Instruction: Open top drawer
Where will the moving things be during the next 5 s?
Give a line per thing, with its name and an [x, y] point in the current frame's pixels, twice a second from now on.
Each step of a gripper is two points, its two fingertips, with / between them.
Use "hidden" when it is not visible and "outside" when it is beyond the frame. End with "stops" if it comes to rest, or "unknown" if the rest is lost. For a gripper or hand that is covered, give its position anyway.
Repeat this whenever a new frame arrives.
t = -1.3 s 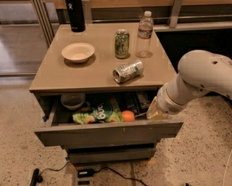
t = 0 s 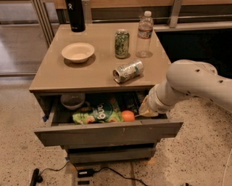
grey drawer: [109, 118] [109, 118] [109, 118] [109, 118] [109, 118] [109, 120] [109, 121] [109, 124] [109, 132] stops
robot gripper: [140, 112]/[141, 114] [138, 110]/[140, 113] [139, 111]/[141, 114] [140, 113]/[142, 116] [142, 116]/[143, 118] [145, 118]/[146, 121] [145, 119]/[146, 121] [146, 114]/[148, 125] [148, 98]/[152, 137] [147, 106]/[150, 131] [146, 113]/[148, 125]

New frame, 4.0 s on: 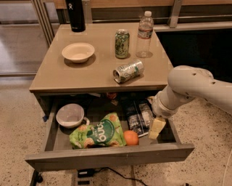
robot gripper: [148, 98]/[152, 137] [147, 106]/[150, 131] [146, 113]/[148, 125] [145, 118]/[146, 121] [145, 118]/[146, 121] [147, 120]/[149, 122] [152, 122]/[153, 124] [155, 125]/[157, 127] [156, 129]/[158, 132] [157, 134]/[158, 136] [156, 137]/[158, 140]

